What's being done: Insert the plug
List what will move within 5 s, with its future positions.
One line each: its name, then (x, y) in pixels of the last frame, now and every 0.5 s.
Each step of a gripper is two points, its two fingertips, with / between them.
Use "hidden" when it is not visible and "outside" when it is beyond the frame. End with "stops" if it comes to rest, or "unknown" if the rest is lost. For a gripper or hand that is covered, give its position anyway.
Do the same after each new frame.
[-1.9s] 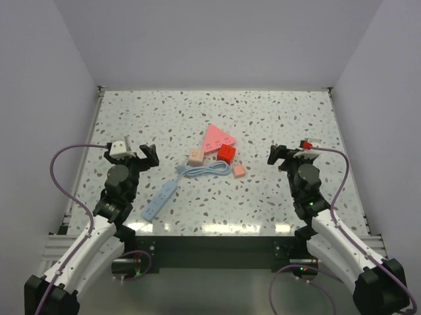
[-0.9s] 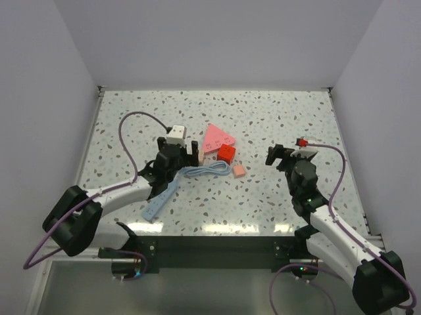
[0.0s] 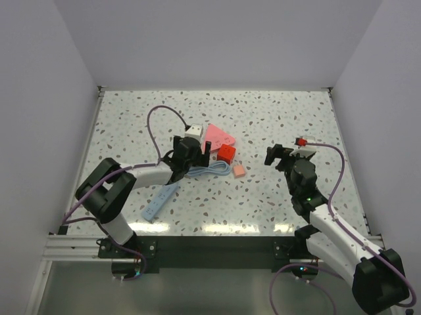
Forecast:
beige cube plug adapter: hidden hidden (207, 153) (211, 149) (218, 151) (221, 152) (227, 149) (240, 145) (247, 141) (257, 141) (260, 143)
robot's left gripper: (186, 151)/(206, 155) (191, 153)/(205, 156) (193, 155)/(207, 158) (199, 145)/(211, 144) (210, 150)/(219, 147) (213, 153)/(220, 148) (212, 153)/(219, 149) (196, 145)/(206, 139) (193, 139)/(211, 140) (199, 128)/(217, 129) (202, 134)/(215, 135)
robot's right gripper: (268, 147)/(291, 150) (268, 147)/(290, 149) (242, 152)/(262, 146) (218, 162)/(234, 150) (209, 161)/(227, 151) (209, 157)/(226, 149) (210, 156)/(224, 151) (229, 148)/(245, 146) (237, 143)/(253, 144) (245, 143)/(262, 144) (248, 145)/(265, 146)

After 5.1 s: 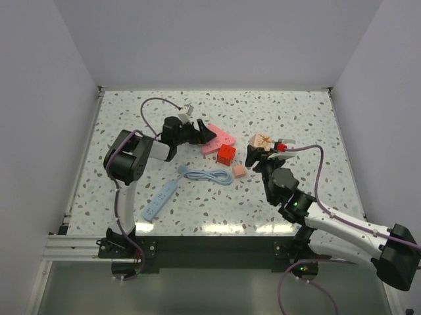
beige cube plug adapter: (261, 143) (261, 144) (252, 146) (239, 147) (227, 146) (220, 148) (217, 152) stops
pink triangular socket block: (216, 139) (219, 138) (206, 156) (203, 159) (202, 164) (202, 167) stops
red cube adapter: (226, 155) (227, 156) (228, 164) (228, 165) (228, 165) (228, 165) hidden hidden hidden (230, 167) (230, 167)
light blue power strip: (160, 201) (160, 201) (159, 202) (157, 206) (155, 210) stops
coiled light blue cord: (207, 175) (207, 175) (207, 179) (208, 184) (208, 191) (208, 194) stops
robot's left gripper: (204, 134)/(216, 135) (210, 133)/(215, 133) (192, 153)/(197, 152) (190, 157)/(196, 155) (189, 162)/(195, 160) (186, 168)/(197, 165) (184, 159)/(198, 157) stops
robot's right gripper: (249, 145)/(266, 146) (250, 147)/(266, 147) (241, 149)/(258, 149) (227, 150)/(242, 148) (217, 149)/(232, 149) (209, 152)/(223, 151) (208, 155)/(222, 155) (206, 159)/(220, 159) (208, 156)/(223, 158) stops

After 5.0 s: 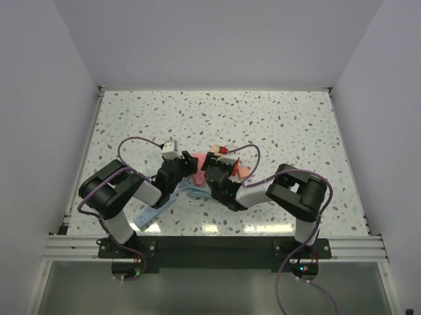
pink triangular socket block: (200, 167) (200, 167) (200, 167) (200, 167) (200, 167) (200, 167) (200, 167) (199, 164) (199, 160) (200, 157) (201, 154)
robot's right gripper: (208, 154)/(222, 156) (204, 154)/(219, 156) (206, 154)/(221, 157) (206, 154)/(221, 157) (207, 154)/(221, 158) (205, 157)/(220, 160) (204, 156)/(218, 160) (201, 154)/(216, 156) (201, 151)/(215, 152) (201, 151)/(215, 151) (203, 146)/(216, 145)

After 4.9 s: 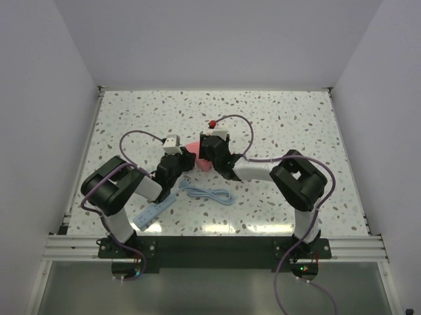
pink triangular socket block: (201, 154) (202, 152) (204, 146) (205, 145) (206, 145) (208, 144) (210, 144) (212, 144) stops
robot's left gripper: (189, 154)/(195, 154) (191, 153)/(197, 153) (185, 157)/(196, 157) (181, 143)/(195, 143) (188, 136)/(201, 136) (195, 134)/(201, 134) (199, 133)/(199, 133) (199, 135)/(200, 135) (199, 140)/(199, 140) (196, 140)/(197, 140) (191, 132)/(201, 133)
robot's right gripper: (202, 147)/(216, 146) (204, 143)/(217, 141) (206, 138)/(219, 135) (207, 137)/(220, 135) (209, 140)/(221, 137) (211, 138)/(222, 135) (211, 137)/(225, 134) (212, 139)/(228, 136) (214, 143)/(233, 139) (215, 132)/(234, 128) (216, 118)/(233, 116)

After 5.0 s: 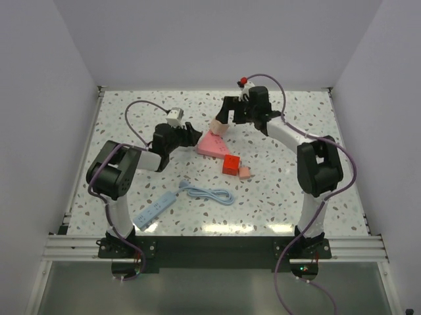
beige cube plug adapter: (219, 127) (219, 127) (218, 126) (218, 127) (215, 128) (212, 129) (211, 130) (210, 131) (209, 133) stops
pink triangular socket block: (213, 146) (213, 146) (213, 146) (213, 146) (212, 148) (211, 149) (211, 149) (211, 149) (211, 151) (210, 152) (209, 154)
robot's left gripper: (191, 132)/(201, 133) (195, 137)/(204, 139) (196, 138)/(205, 140) (197, 140)/(206, 141) (199, 139)/(206, 141) (201, 139)/(205, 140) (202, 137)/(205, 138) (203, 137)/(204, 138) (199, 139)/(203, 141) (194, 148)/(202, 150) (191, 155)/(201, 155)
robot's right gripper: (216, 117)/(233, 116) (214, 121)/(230, 120) (216, 122)/(226, 122) (215, 123)/(224, 122) (213, 126)/(222, 124) (210, 128)/(219, 124) (207, 129)/(217, 124) (207, 131)/(217, 125) (206, 132)/(216, 126) (205, 134)/(215, 128) (205, 136)/(215, 131)

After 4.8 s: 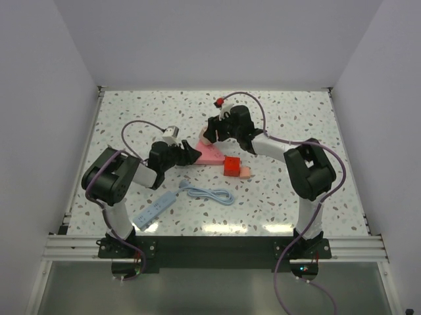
beige cube plug adapter: (208, 136) (208, 137) (208, 137) (209, 137) (210, 138) (210, 140) (210, 140) (210, 140) (212, 142) (214, 144) (212, 141)
pink triangular socket block: (209, 154) (209, 155) (209, 156) (210, 156) (210, 156) (210, 158) (210, 158) (210, 158) (210, 160) (211, 163) (207, 159)
robot's right gripper: (205, 135)/(215, 130) (204, 136)/(215, 131) (205, 137)/(215, 132) (205, 137)/(216, 132) (206, 139)/(217, 134) (205, 142)/(217, 137) (204, 143)/(216, 139) (204, 145)/(216, 141) (204, 143)/(216, 140) (204, 166)/(221, 160) (220, 151)/(242, 144)

